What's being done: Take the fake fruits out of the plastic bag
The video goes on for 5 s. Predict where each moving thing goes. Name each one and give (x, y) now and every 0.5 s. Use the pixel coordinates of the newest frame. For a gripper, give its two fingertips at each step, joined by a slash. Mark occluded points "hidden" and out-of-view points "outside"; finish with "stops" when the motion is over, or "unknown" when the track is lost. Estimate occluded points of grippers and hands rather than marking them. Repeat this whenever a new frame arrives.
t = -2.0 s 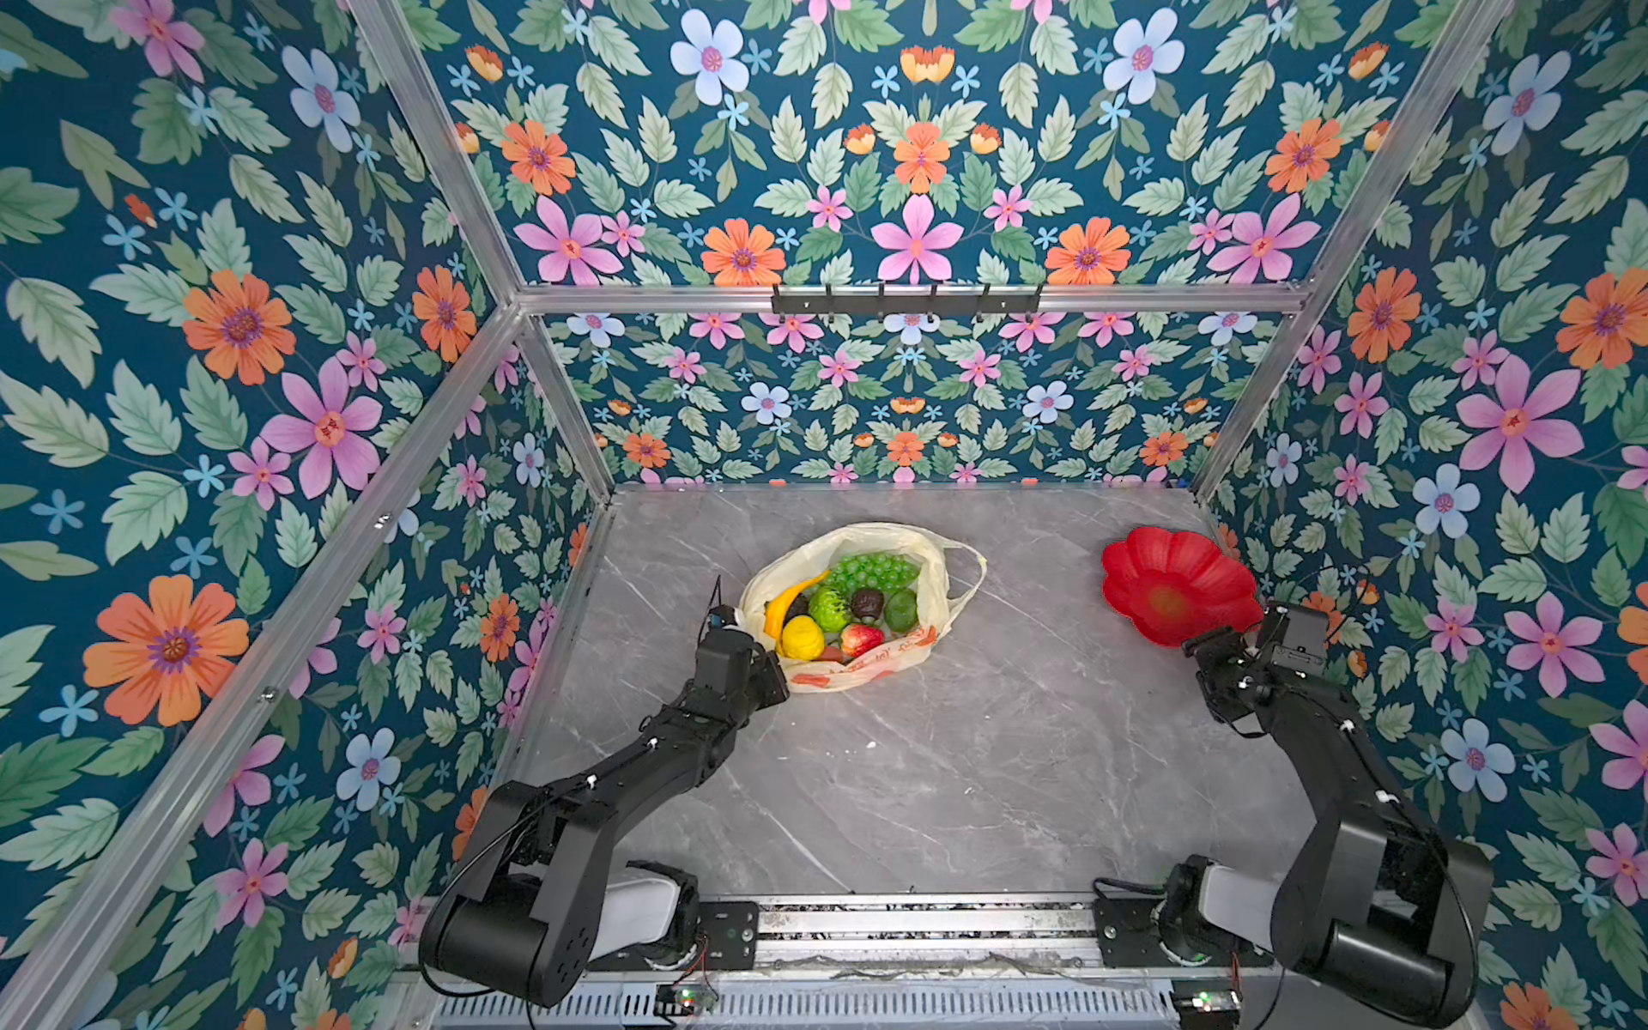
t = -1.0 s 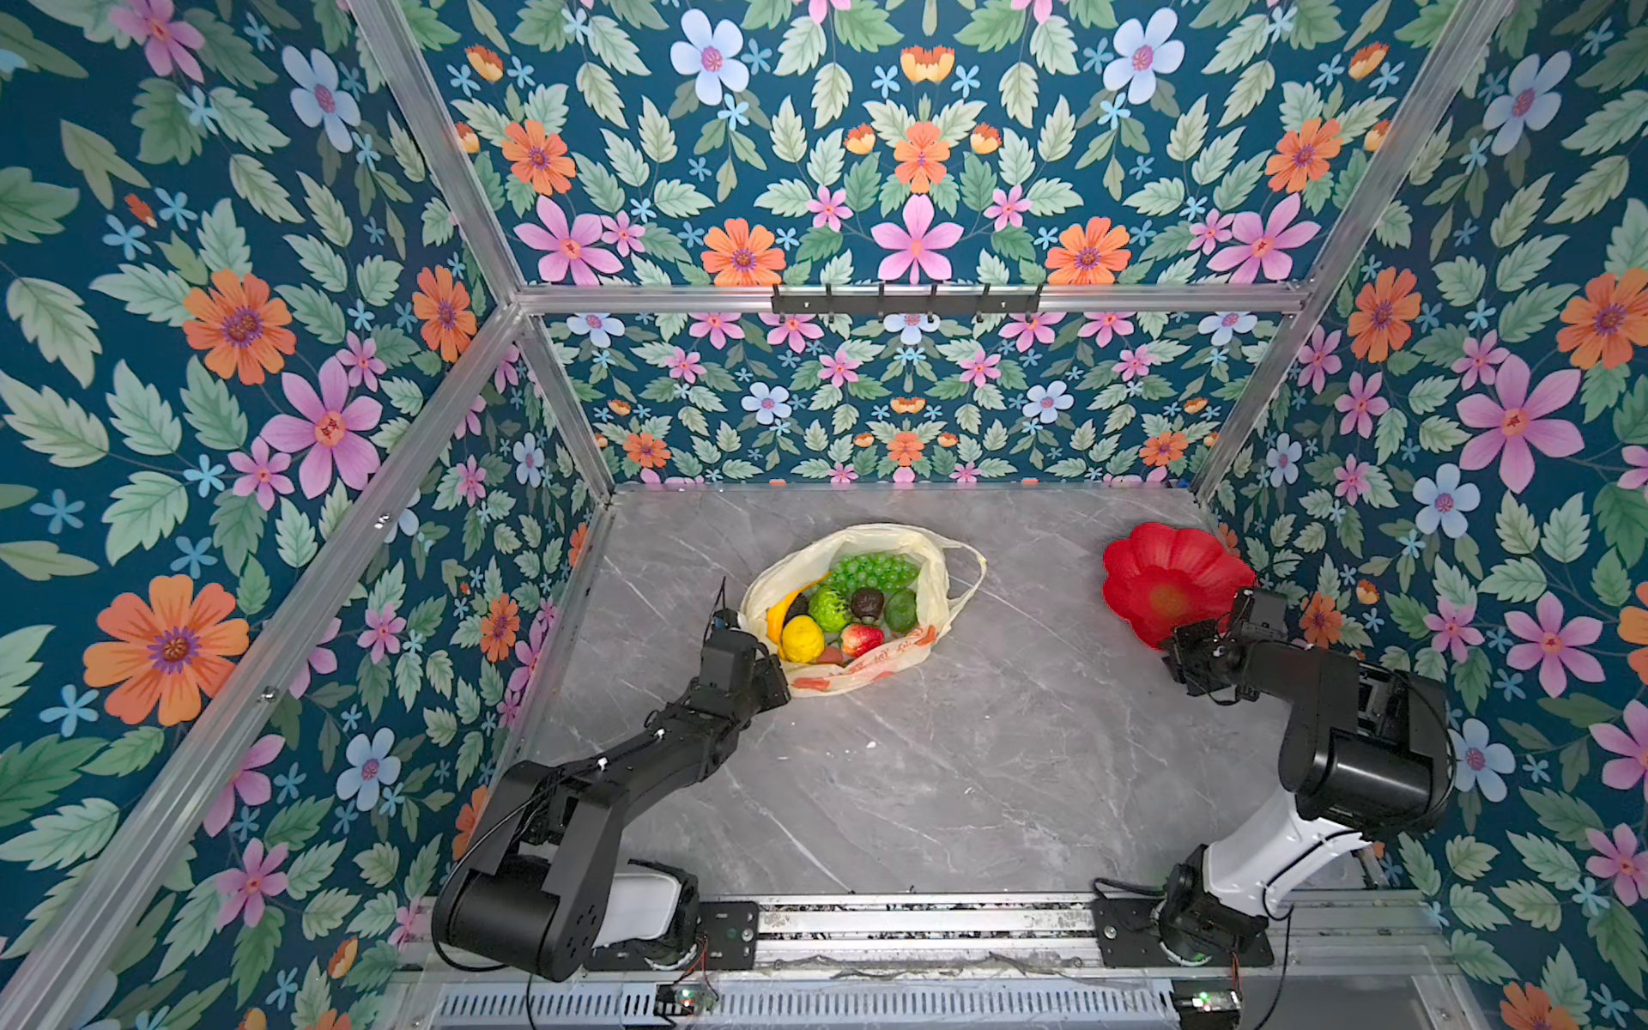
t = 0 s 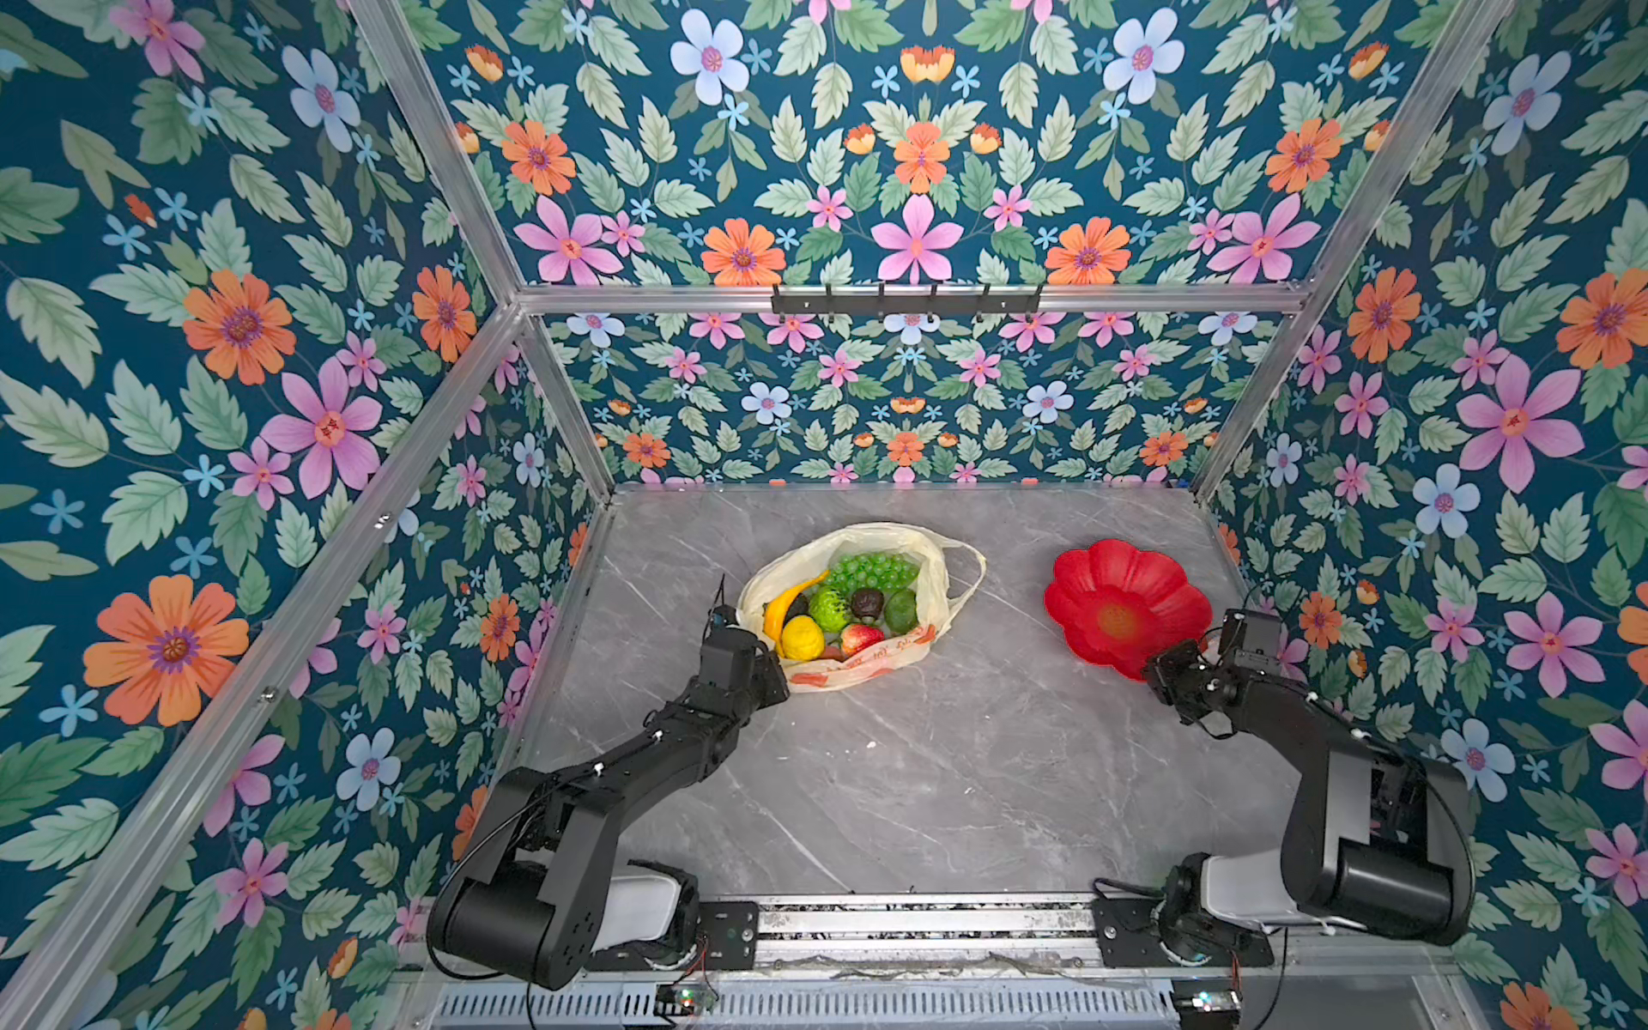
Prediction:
red flower-shaped bowl: (1125, 608) (1054, 656) (1031, 719) (1038, 757) stops
cream plastic bag: (852, 608) (852, 608) (852, 608) (852, 608) (852, 608) (852, 608) (852, 608) (861, 611) (879, 619) (898, 626) (902, 627)
dark green lime: (901, 610) (901, 610) (901, 610) (901, 610) (901, 610) (901, 610) (901, 610) (910, 612) (928, 616) (947, 619) (953, 621)
bumpy light green fruit: (829, 610) (829, 610) (829, 610) (829, 610) (829, 610) (829, 610) (829, 610) (838, 611) (856, 613) (875, 615) (881, 615)
yellow lemon: (801, 639) (801, 639) (801, 639) (801, 639) (801, 639) (801, 639) (801, 639) (810, 639) (830, 641) (851, 643) (854, 644)
red apple: (863, 641) (863, 641) (863, 641) (863, 641) (863, 641) (863, 641) (863, 641) (871, 642) (890, 644) (908, 646) (912, 646)
green grape bunch: (873, 574) (873, 574) (873, 574) (873, 574) (873, 574) (873, 574) (873, 574) (882, 576) (900, 581) (918, 586) (924, 587)
dark brown round fruit: (865, 605) (865, 605) (865, 605) (865, 605) (865, 605) (865, 605) (865, 605) (874, 606) (894, 608) (913, 610) (919, 610)
orange-yellow banana: (780, 610) (780, 610) (780, 610) (780, 610) (780, 610) (780, 610) (780, 610) (789, 612) (809, 617) (828, 622) (831, 622)
robot's left gripper: (770, 666)/(770, 666) (772, 669)/(772, 669) (770, 669)/(770, 669) (770, 669)/(770, 669) (770, 669)/(770, 669) (771, 669)/(771, 669) (771, 666)/(771, 666) (772, 666)/(772, 666) (777, 668)/(777, 668) (841, 671)/(849, 671) (803, 677)/(840, 675)
robot's right gripper: (1140, 669)/(1142, 672) (1086, 710)/(1088, 712) (1076, 781)/(1077, 782) (1085, 818)/(1088, 820) (1085, 804)/(1110, 824) (1080, 771)/(1127, 789) (988, 632)/(1043, 627) (912, 572)/(968, 557) (946, 578)/(955, 576) (992, 599)/(995, 599) (995, 601)/(998, 601)

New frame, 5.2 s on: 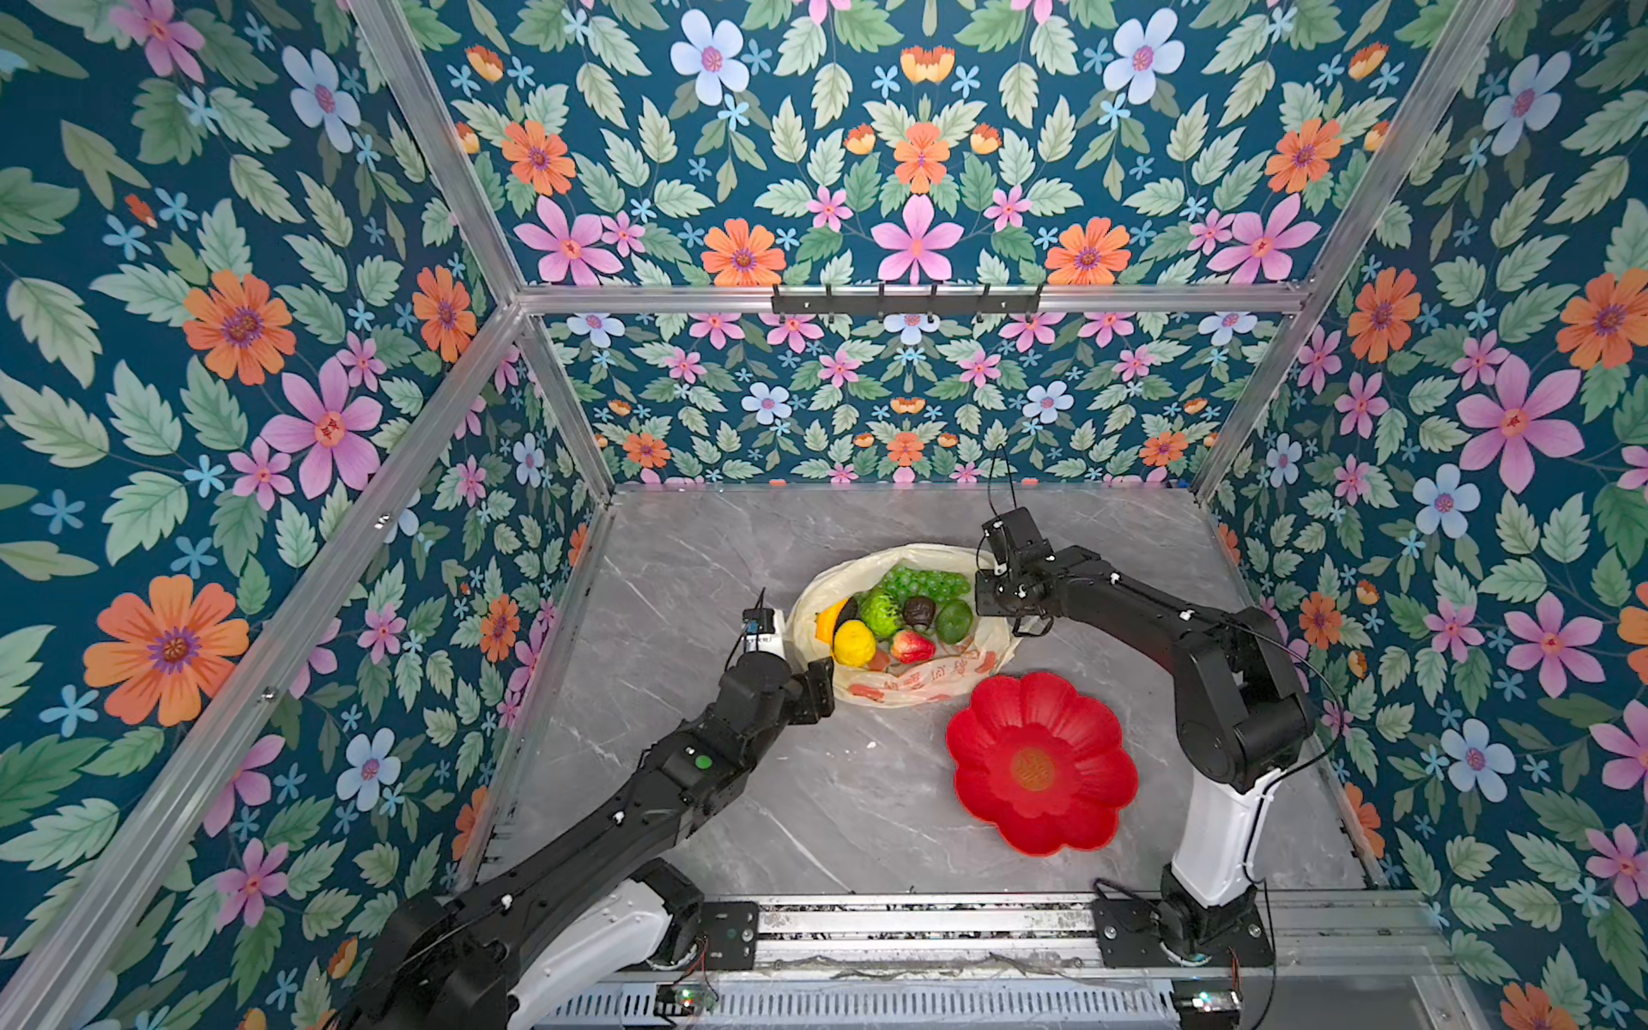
dark green lime: (953, 621) (953, 621) (951, 619) (952, 615) (953, 613) (953, 615) (953, 615) (954, 617) (973, 633) (993, 650) (1019, 678)
robot's left gripper: (784, 666)/(831, 662) (775, 599)/(829, 601) (792, 605)/(814, 606) (813, 633)/(813, 633) stops
robot's right gripper: (992, 599)/(995, 599) (988, 598)/(991, 598) (982, 592)/(986, 592) (976, 583)/(982, 583) (961, 590)/(989, 586) (933, 608)/(966, 610) (939, 610)/(972, 614) (940, 608)/(973, 614) (939, 609)/(971, 613) (941, 604)/(971, 605) (998, 678)/(1030, 676)

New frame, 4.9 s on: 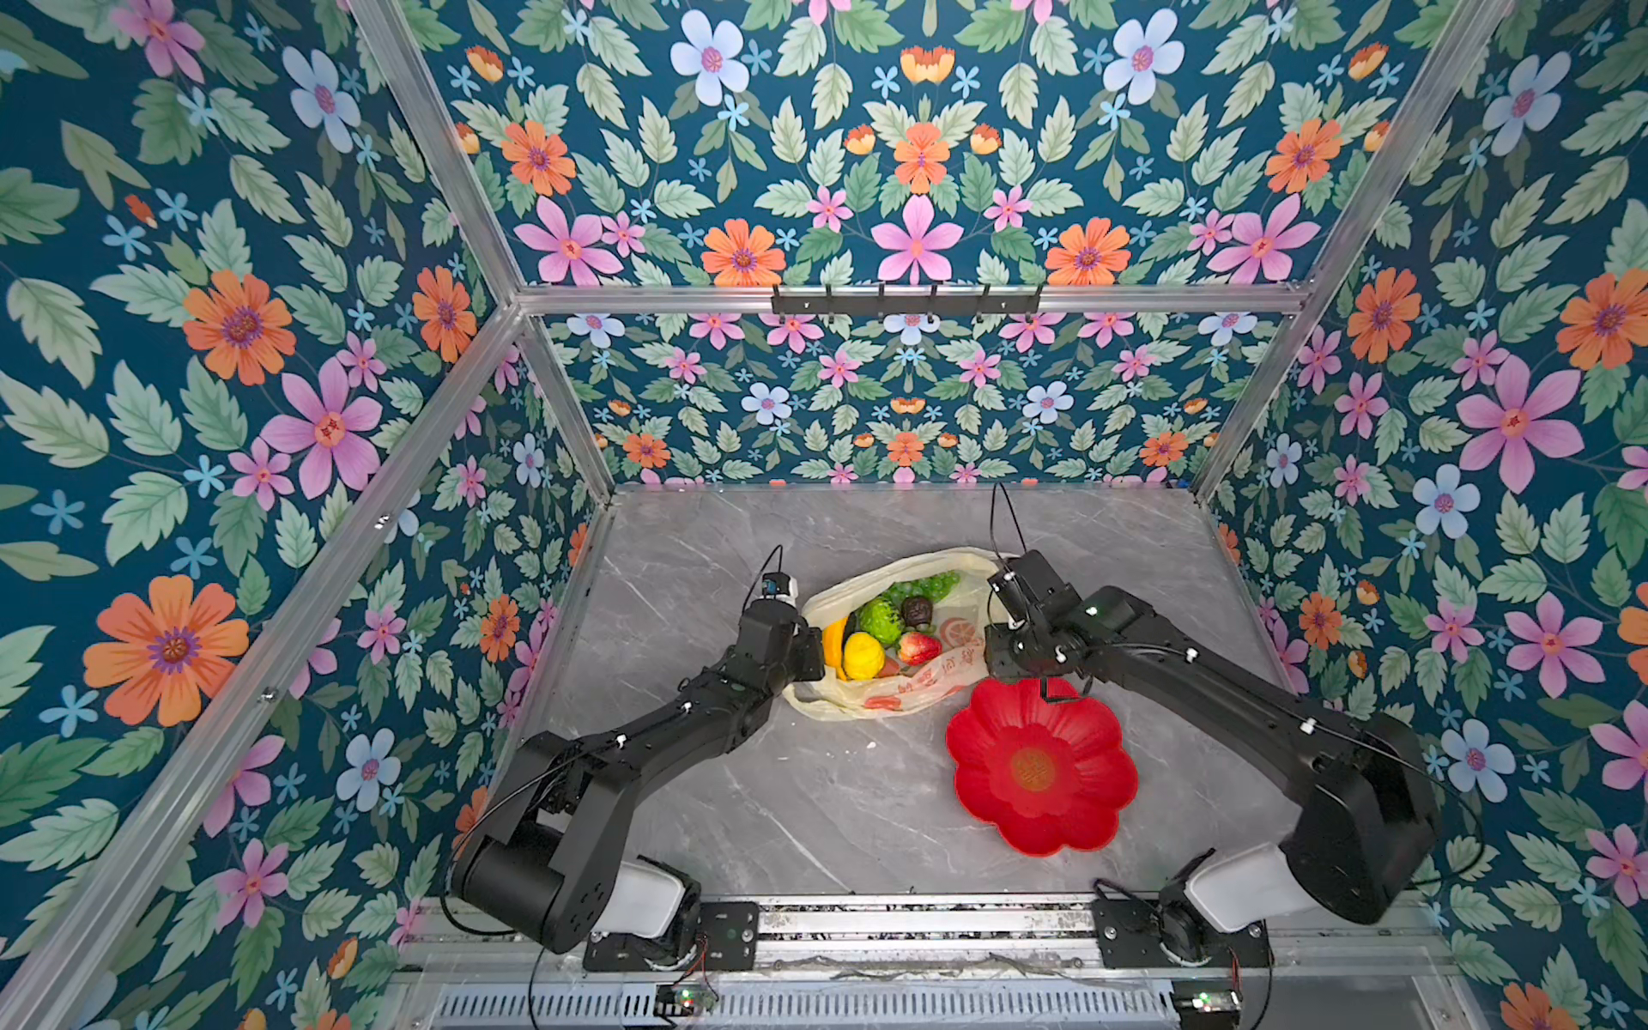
dark green lime: (1007, 662) (1035, 704) stops
robot's right gripper: (986, 657)/(1019, 656) (1021, 711)/(1053, 712) (1020, 705)/(1053, 710) (1019, 709)/(1058, 717) (1018, 706)/(1066, 716) (997, 656)/(1045, 664) (905, 625)/(942, 624) (864, 618)/(896, 614) stops

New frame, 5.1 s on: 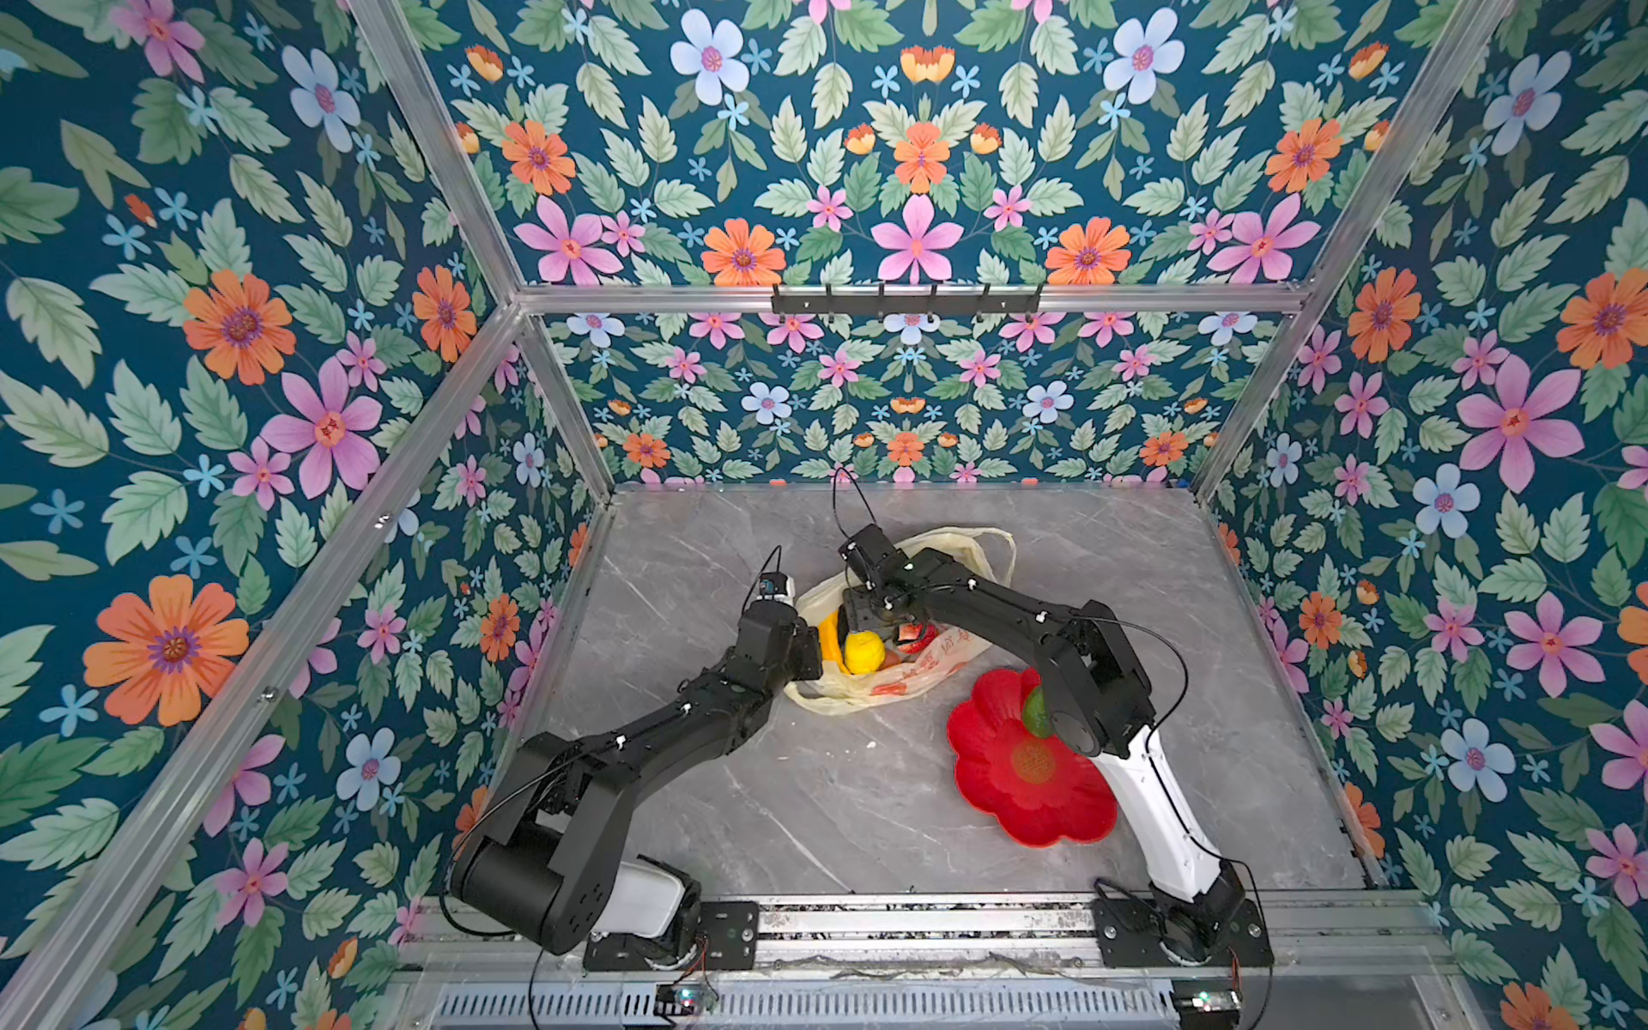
bumpy light green fruit: (873, 615) (875, 613) (912, 620) (986, 691) (1002, 725) (1009, 746) stops
robot's right gripper: (856, 613)/(900, 604) (866, 609)/(904, 601) (892, 618)/(933, 613) (964, 688)/(1004, 696) (990, 728)/(1026, 748) (992, 737)/(1024, 762) (988, 732)/(1018, 758) (988, 732)/(1025, 765) (1000, 733)/(1042, 768) (1006, 700)/(1053, 725) (897, 650)/(937, 648)

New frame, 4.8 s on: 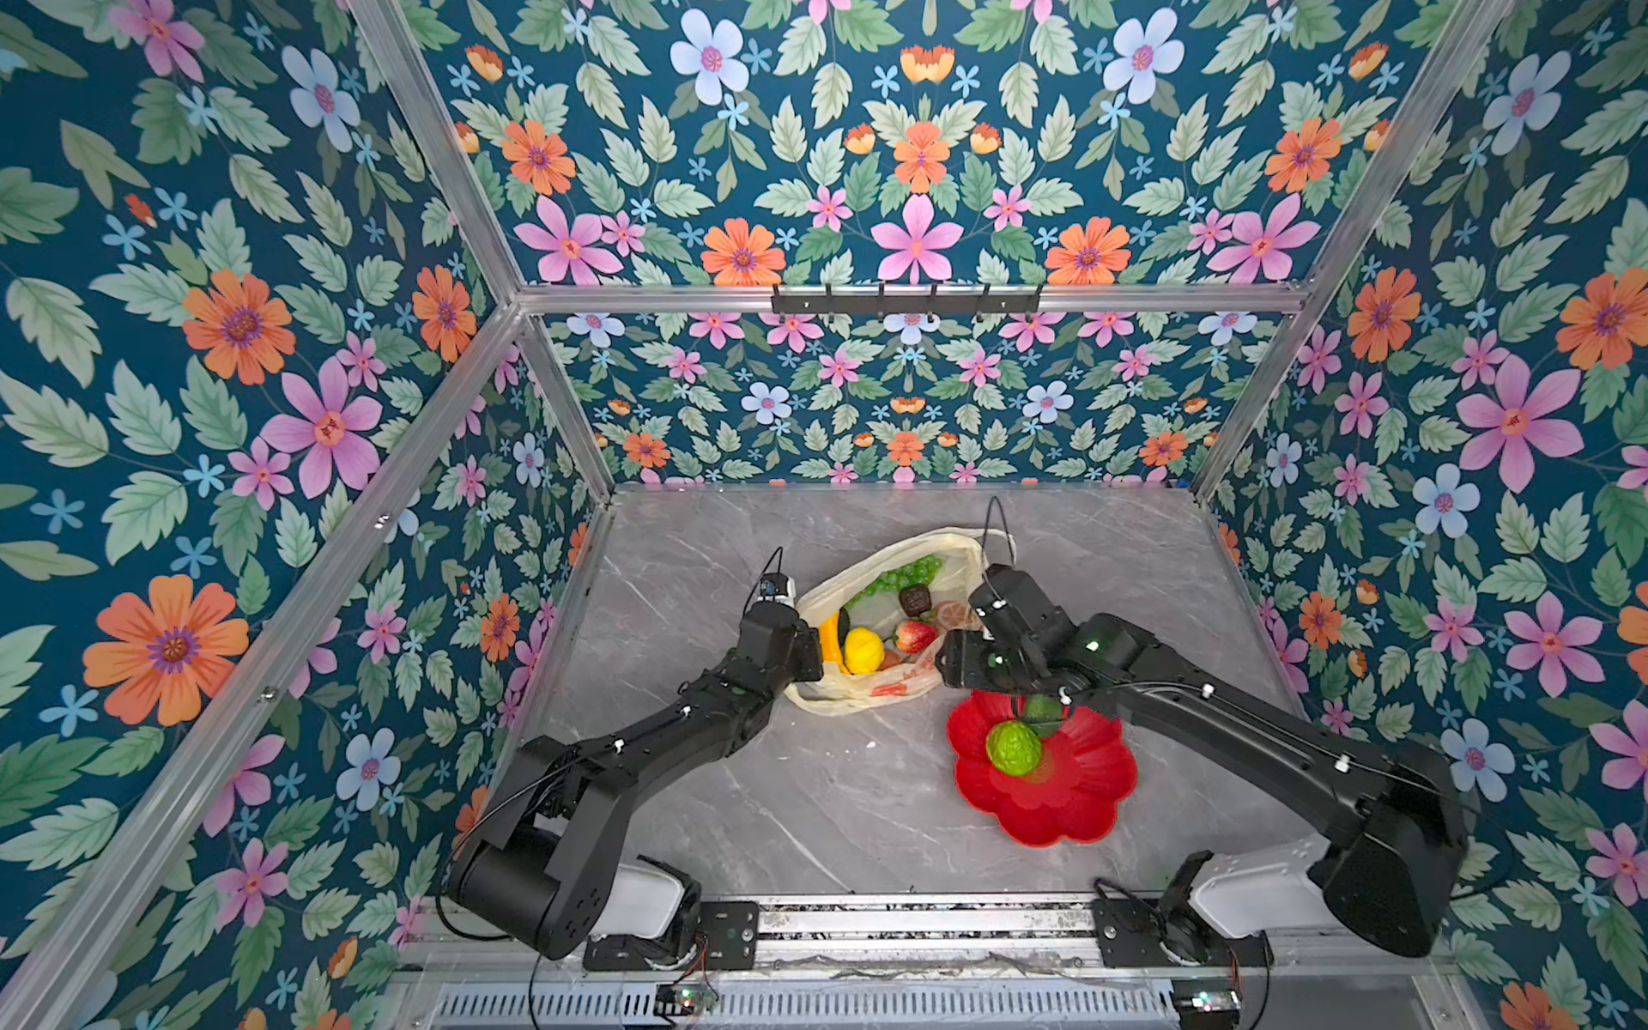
robot's right gripper: (936, 661)/(980, 666) (849, 650)/(881, 641) (831, 648)/(860, 636) (850, 646)/(884, 632) (857, 658)/(901, 639) (848, 654)/(889, 630) (843, 658)/(879, 634) (854, 670)/(890, 646) (845, 654)/(888, 636) (848, 651)/(883, 642) (872, 654)/(906, 645)

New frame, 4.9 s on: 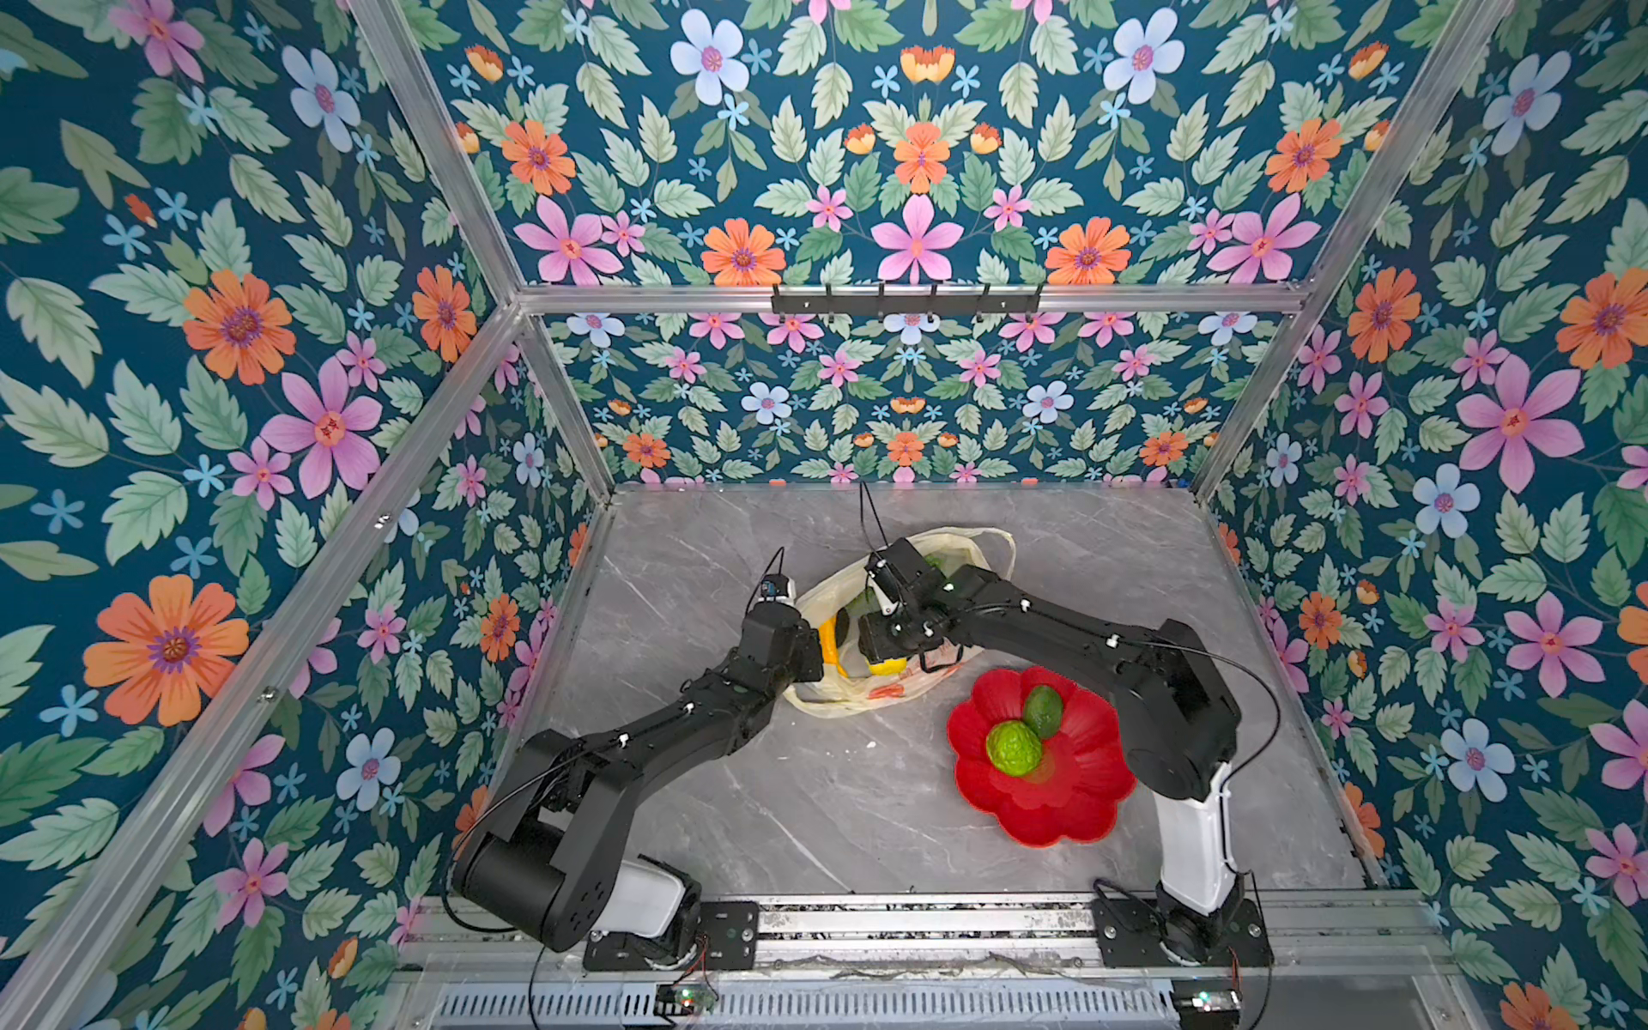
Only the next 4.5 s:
yellow lemon: (888, 657) hidden hidden (1066, 739) hidden hidden hidden hidden (1069, 739) (1069, 739)
robot's right gripper: (863, 647)/(896, 639) (922, 687)/(959, 674) (1014, 717)/(1053, 715) (1057, 737)/(1095, 745) (1064, 731)/(1101, 742) (1056, 729)/(1098, 742) (1050, 728)/(1100, 744) (1047, 724)/(1098, 741) (992, 663)/(1041, 670) (910, 626)/(951, 624)

